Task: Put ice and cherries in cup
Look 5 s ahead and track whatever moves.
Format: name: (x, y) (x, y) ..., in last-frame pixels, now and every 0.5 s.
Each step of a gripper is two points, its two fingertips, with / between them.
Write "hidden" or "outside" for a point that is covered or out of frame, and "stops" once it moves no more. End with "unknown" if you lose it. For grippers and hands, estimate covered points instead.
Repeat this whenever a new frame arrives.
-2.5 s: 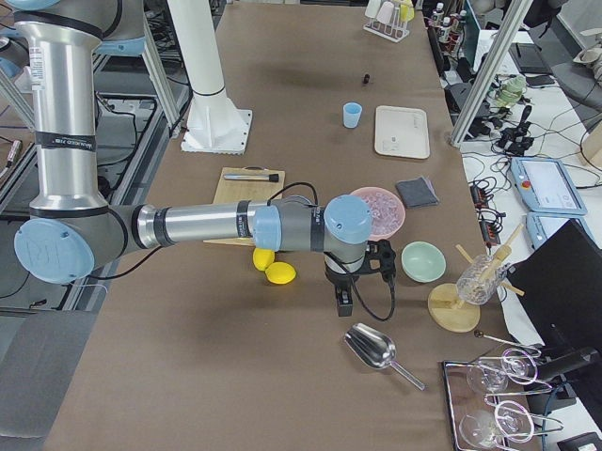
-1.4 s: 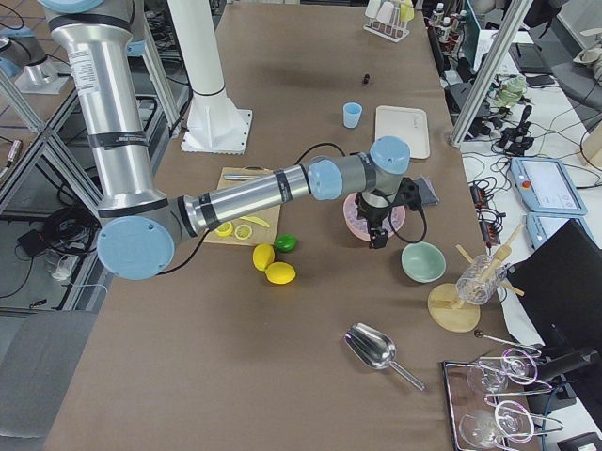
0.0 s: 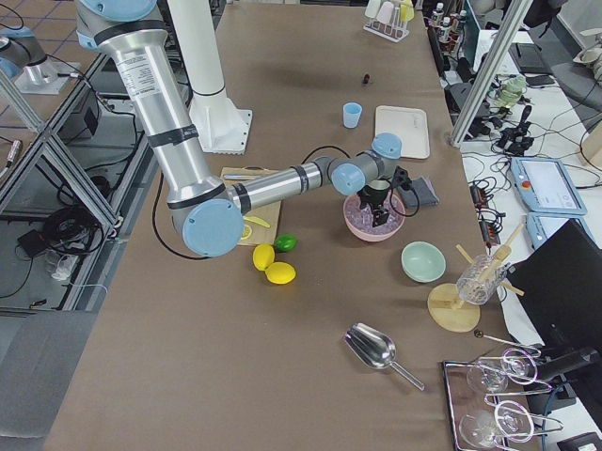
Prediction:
clear ice cube: (369, 218) (369, 218) (369, 204) (369, 160) (369, 119) (358, 107) hidden hidden hidden hidden hidden
robot's right gripper: (363, 209)/(374, 225) (360, 218)/(365, 226) (369, 204)/(373, 210) (379, 156)/(381, 161) (367, 117)/(368, 121) (356, 102)/(355, 106) (355, 100)/(355, 105) (358, 108)/(359, 122) (367, 153)/(376, 169) (368, 184)/(384, 200) (375, 192)/(390, 206)

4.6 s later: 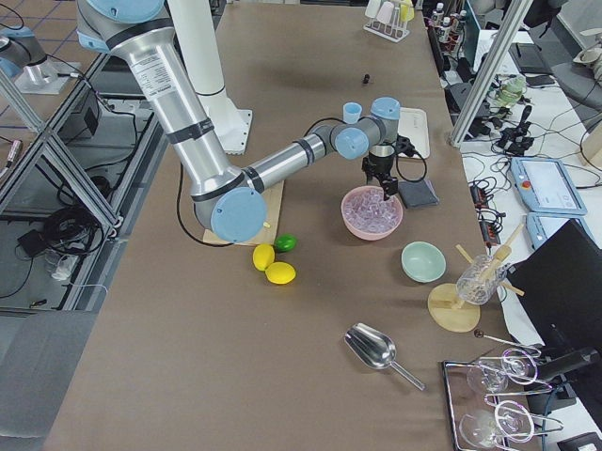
clear ice cube: (382, 208) (382, 208) (382, 208) (380, 189) (376, 149) (369, 112) hidden hidden hidden hidden hidden
robot's right gripper: (370, 185)/(385, 200) (375, 195)/(391, 208) (376, 202)/(385, 210) (380, 200)/(384, 204) (382, 158)/(385, 162) (368, 108)/(369, 111) (359, 95)/(359, 99) (357, 97)/(357, 101) (354, 104)/(357, 117) (359, 143)/(368, 155) (368, 191)/(376, 203)

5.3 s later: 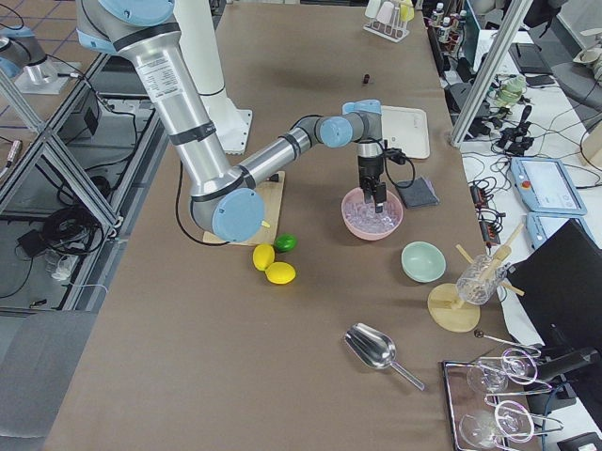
clear ice cube: (377, 215) (377, 215) (377, 215) (377, 215) (377, 215) (377, 214) (376, 213) (373, 192) (367, 155) (361, 118) (357, 97)
robot's right gripper: (368, 203)/(378, 212) (375, 211)/(390, 219) (378, 202)/(391, 215) (376, 200)/(385, 215) (372, 206)/(377, 217) (369, 208)/(374, 218) (371, 211)/(374, 217) (379, 182)/(382, 189) (375, 130)/(376, 135) (362, 96)/(362, 101) (356, 95)/(356, 100)

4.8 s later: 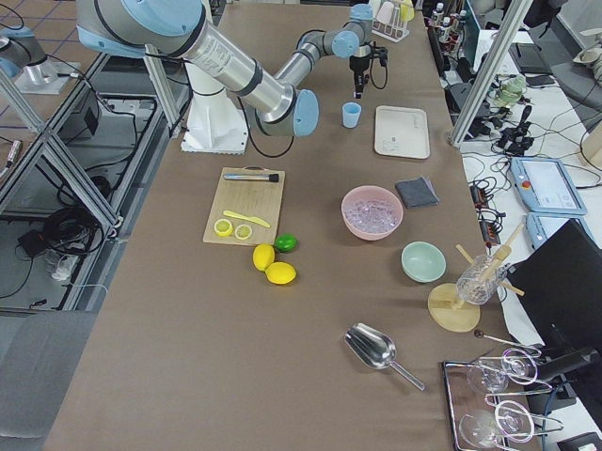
robot's left gripper: outside outside outside outside (354, 18)/(353, 26) (363, 56)/(360, 64) (373, 68)/(372, 77) (377, 68)/(376, 78) (376, 69)/(376, 79) (373, 71)/(373, 81) (370, 74)/(369, 83)
robot's right gripper: (357, 93)/(358, 98) (352, 99)/(353, 106) (354, 99)/(357, 113) (365, 134)/(372, 151) (371, 191)/(384, 212) (369, 218)/(383, 245) (350, 256)/(360, 288) (338, 289)/(344, 323) (344, 294)/(351, 328) (348, 292)/(356, 325) (348, 291)/(357, 324)

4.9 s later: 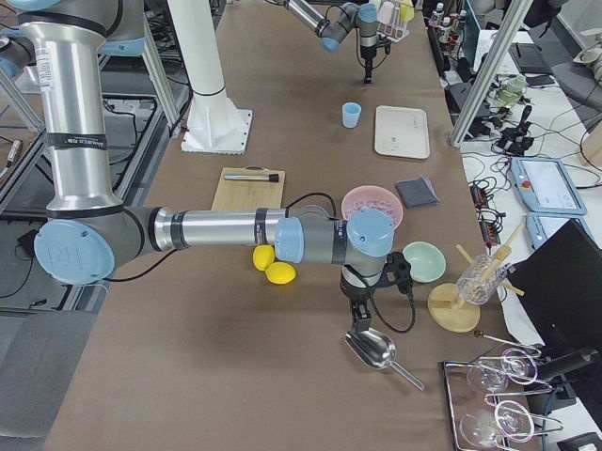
dark red cherries: (366, 79) (371, 77) (375, 76) (377, 76) (369, 87) (360, 98) (355, 105) hidden hidden hidden hidden
robot's left gripper: (370, 74)/(370, 83) (368, 75)/(367, 84) (372, 77)/(372, 80) (380, 72)/(380, 75) (360, 96)/(361, 99) (352, 104)/(353, 107) (357, 87)/(360, 95) (368, 33)/(371, 39) outside outside outside

